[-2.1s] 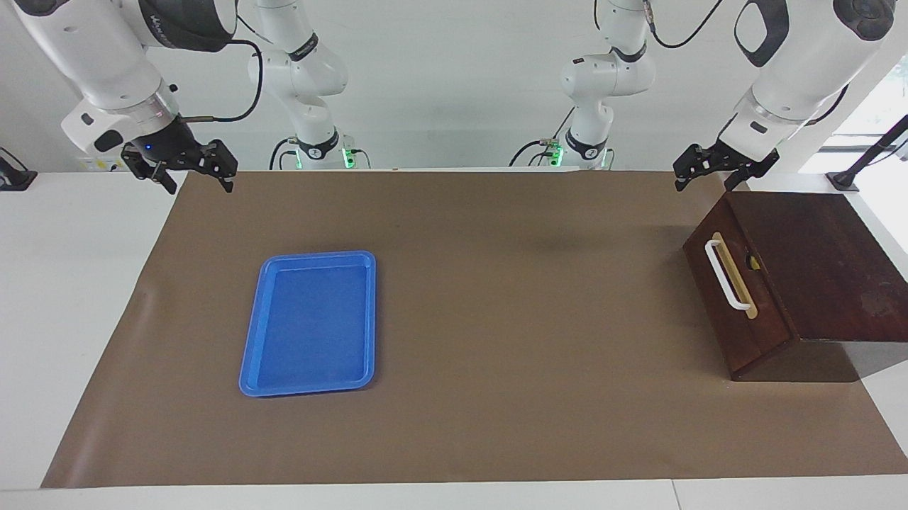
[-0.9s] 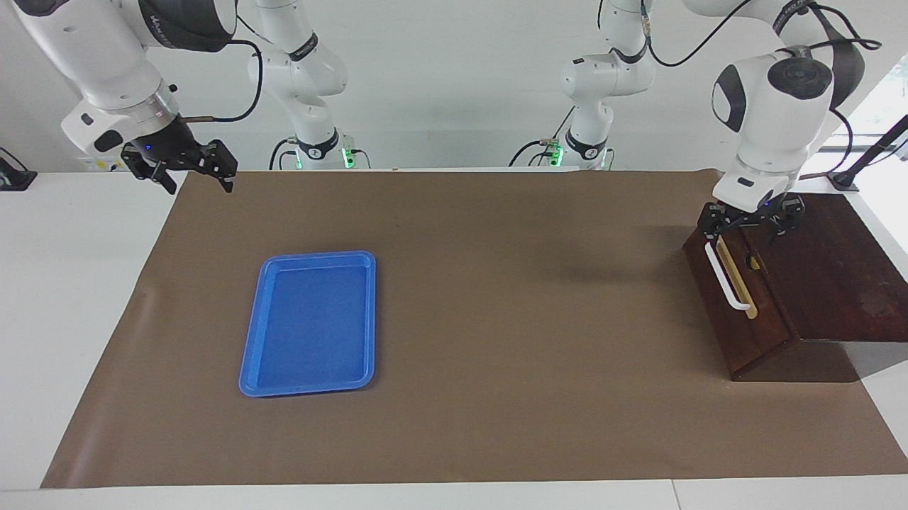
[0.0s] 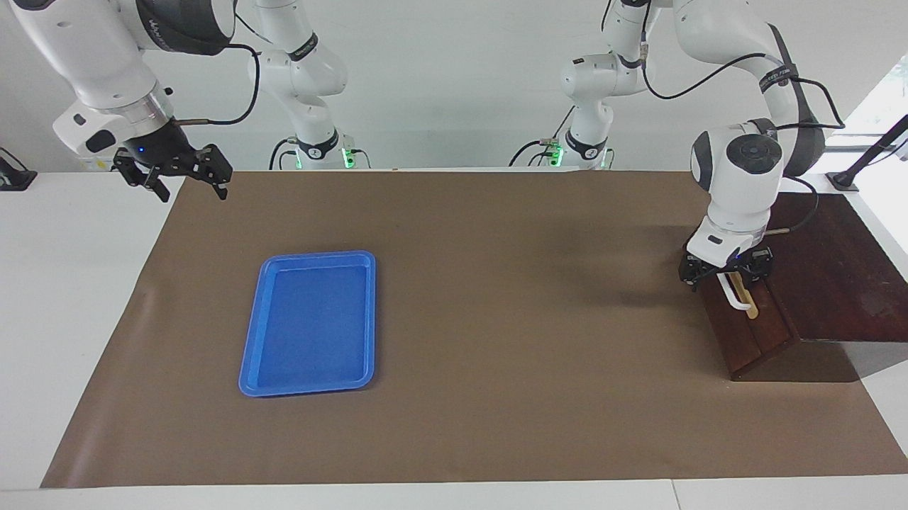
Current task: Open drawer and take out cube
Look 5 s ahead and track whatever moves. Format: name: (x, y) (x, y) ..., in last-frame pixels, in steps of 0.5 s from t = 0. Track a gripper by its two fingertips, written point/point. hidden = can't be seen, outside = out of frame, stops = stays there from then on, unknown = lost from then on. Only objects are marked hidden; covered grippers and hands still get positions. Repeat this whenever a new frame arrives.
yellow cube: hidden (752, 265) (715, 265) (702, 265) (702, 265) (702, 265) (702, 265) (702, 265) (703, 263) (718, 244) (610, 237)
wooden drawer with white handle: (779, 276) (768, 276) (733, 276) (722, 276) stops
robot's left gripper: (695, 289)/(742, 286) (673, 293)/(719, 288) (622, 291)/(666, 285) (612, 278)/(655, 270) (696, 258)/(729, 235) (756, 264)/(749, 226) (734, 274)/(711, 241) (724, 278)/(701, 245) (718, 276)/(704, 257) (738, 255)/(722, 234) (616, 247)/(604, 227)
robot's right gripper: (169, 198)/(222, 196) (175, 200)/(228, 198) (178, 200)/(230, 197) (181, 199)/(233, 196) (180, 199)/(232, 196) (180, 199)/(232, 196) (181, 200)/(233, 197) (184, 200)/(235, 198) (218, 205)/(264, 209) (304, 213)/(339, 228) (383, 226)/(408, 249)

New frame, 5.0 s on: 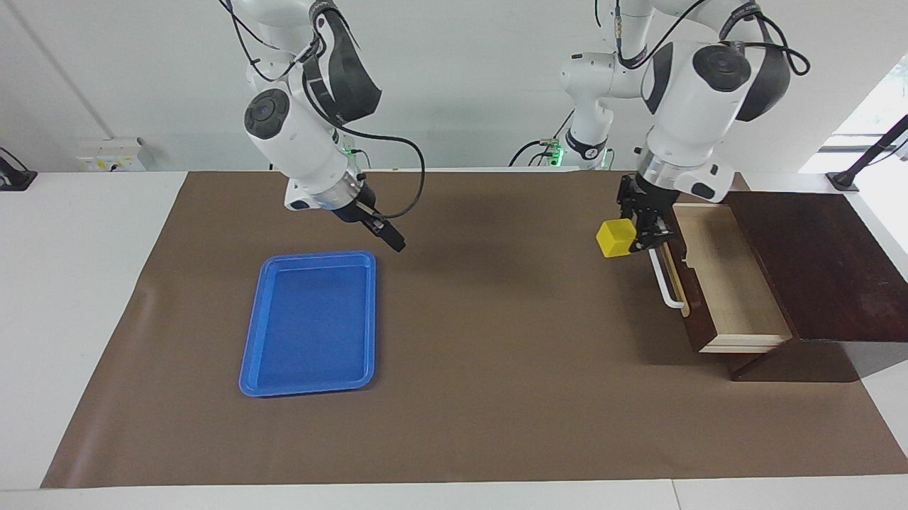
yellow cube: (616, 238) (542, 230) (518, 230) (515, 234) (509, 231) (509, 231) (506, 229) stops
robot's left gripper: (621, 248)/(609, 227) (549, 237)/(536, 219) (537, 243)/(523, 225) (531, 243)/(518, 225) (526, 241)/(514, 224) (525, 241)/(514, 223) (521, 240)/(510, 222) (521, 240)/(510, 222) (522, 240)/(511, 223) (523, 240)/(511, 222) (624, 263)/(604, 229)
robot's right gripper: (378, 225)/(403, 248) (438, 237)/(454, 265) (476, 242)/(488, 273) (496, 238)/(507, 270) (504, 234)/(517, 266) (503, 232)/(517, 263) (499, 222)/(514, 254) (497, 223)/(511, 254) (502, 229)/(511, 247) stops

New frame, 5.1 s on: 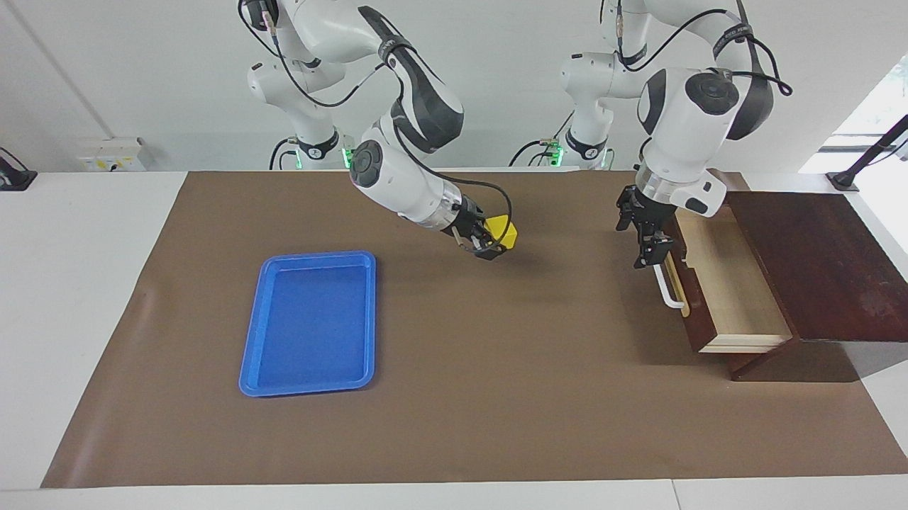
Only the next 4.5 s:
yellow cube: (499, 232) (382, 278) (319, 291) (324, 292) (345, 293) stops
wooden drawer with white handle: (722, 276) (729, 276) (755, 276) (780, 276) stops
robot's left gripper: (639, 266)/(622, 232) (681, 284)/(671, 250) (751, 279)/(737, 246) (753, 265)/(745, 231) (701, 208)/(727, 182) (678, 199)/(716, 186) (677, 188)/(719, 180) stops
robot's right gripper: (495, 232)/(504, 250) (379, 277)/(381, 299) (313, 288)/(312, 309) (324, 288)/(324, 308) (349, 288)/(349, 308) (346, 285)/(345, 312) (337, 284)/(338, 317) (279, 255)/(304, 277) (214, 243)/(264, 239) (193, 204)/(248, 200)

